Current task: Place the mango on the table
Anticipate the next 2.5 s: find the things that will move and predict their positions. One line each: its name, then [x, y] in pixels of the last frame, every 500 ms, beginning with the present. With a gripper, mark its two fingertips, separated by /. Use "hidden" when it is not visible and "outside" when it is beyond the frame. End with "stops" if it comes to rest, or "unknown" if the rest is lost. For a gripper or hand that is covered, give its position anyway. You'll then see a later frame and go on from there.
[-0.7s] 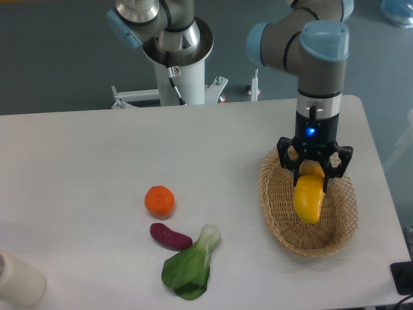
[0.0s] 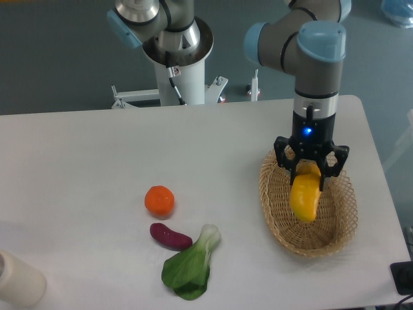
yellow mango: [305, 192] [245, 180] [198, 170] [193, 170] [188, 170] [185, 169]
black robot gripper: [292, 182]/[321, 188] [236, 169]/[260, 177] [192, 159]/[211, 168] [188, 158]/[206, 168] [185, 158]/[201, 168] [182, 158]/[197, 168]

